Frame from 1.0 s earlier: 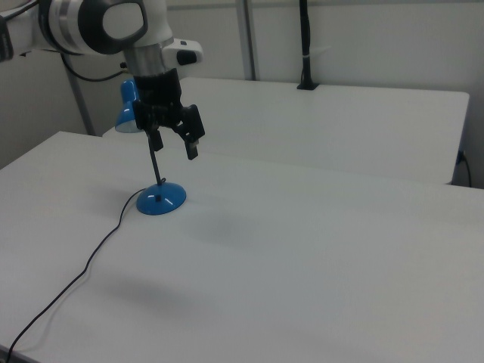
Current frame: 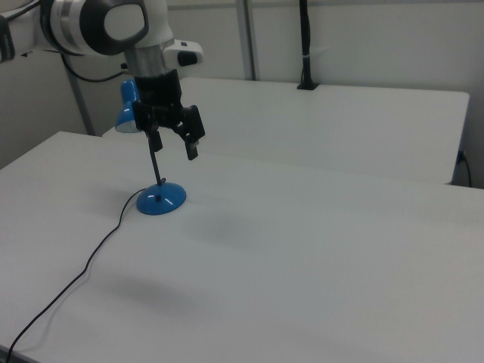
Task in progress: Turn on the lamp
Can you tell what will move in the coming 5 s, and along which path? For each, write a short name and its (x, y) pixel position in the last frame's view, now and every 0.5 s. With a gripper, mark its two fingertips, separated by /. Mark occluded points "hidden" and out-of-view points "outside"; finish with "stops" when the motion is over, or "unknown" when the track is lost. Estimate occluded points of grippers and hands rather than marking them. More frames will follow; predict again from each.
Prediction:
gripper: (193, 158)/(161, 151) (184, 159)/(160, 155) (172, 159)/(172, 159) (162, 172)/(162, 172) (161, 184)/(160, 184) (158, 189)/(157, 189) (156, 190)/(155, 190) (156, 192)/(156, 192) (164, 188)/(164, 188) stops

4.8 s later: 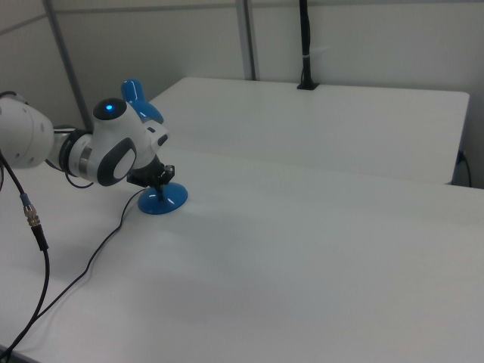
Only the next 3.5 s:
gripper: (162, 190)/(161, 190) (162, 192)/(162, 192) (162, 195)/(161, 195) (162, 193)/(162, 193) (161, 189)/(161, 190) (161, 188)/(160, 188) (163, 178)/(163, 178) (162, 191)/(151, 191)

